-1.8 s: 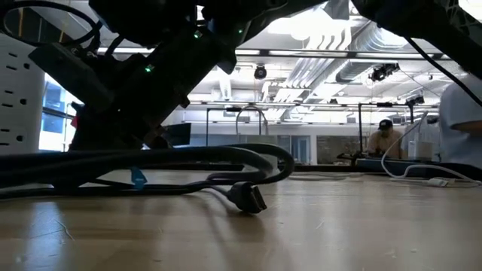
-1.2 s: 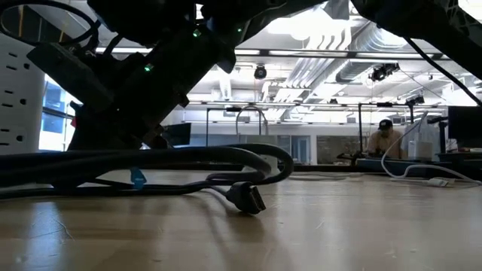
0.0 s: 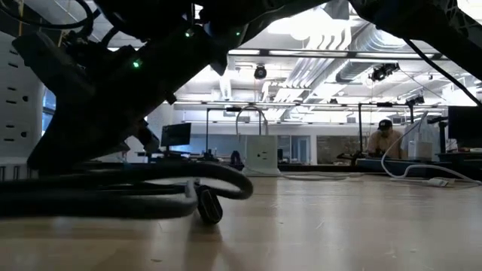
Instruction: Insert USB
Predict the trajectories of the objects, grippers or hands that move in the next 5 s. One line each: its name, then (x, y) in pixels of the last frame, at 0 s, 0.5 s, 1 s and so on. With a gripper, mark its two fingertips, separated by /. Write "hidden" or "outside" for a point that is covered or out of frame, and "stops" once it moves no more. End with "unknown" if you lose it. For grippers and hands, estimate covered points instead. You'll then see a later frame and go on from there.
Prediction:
black USB cable with blue tag: (128, 188) (127, 187) (144, 184) (162, 181) stops
white power strip tower: (20, 109) (21, 109) (26, 111) (30, 112) stops
thick black power cord: (117, 193) (114, 191) (125, 190) (136, 188) (136, 189) (136, 189) (136, 186) (136, 188) (136, 191) stops
robot's left gripper: outside outside outside outside outside outside outside outside (21, 18)/(21, 18) outside (139, 8)/(139, 8)
robot's right gripper: (36, 153)/(45, 156) (33, 153)/(52, 158) (46, 129)/(70, 136) (93, 167)/(106, 167) (91, 173)/(96, 173) (87, 175)/(89, 175) (80, 172)/(81, 172) (87, 135)/(104, 139) (218, 80)/(217, 85) (297, 44)/(295, 56) (341, 30)/(337, 42)

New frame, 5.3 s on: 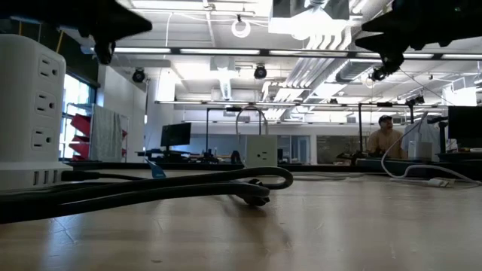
robot's left gripper: (153, 26)/(153, 26) (148, 65)/(148, 65) (142, 87)/(142, 87) (138, 78)/(138, 78) (125, 37)/(125, 37) (125, 36)/(125, 36) (123, 34)/(123, 34) (124, 35)/(123, 35) (125, 37)/(125, 37) (118, 62)/(118, 62) (118, 63)/(118, 63)
robot's right gripper: (359, 32)/(354, 44) (368, 49)/(362, 61) (372, 96)/(368, 106) (378, 78)/(371, 90) (382, 58)/(374, 71) (380, 61)/(373, 73) (385, 57)/(377, 70) (398, 48)/(386, 63) stops

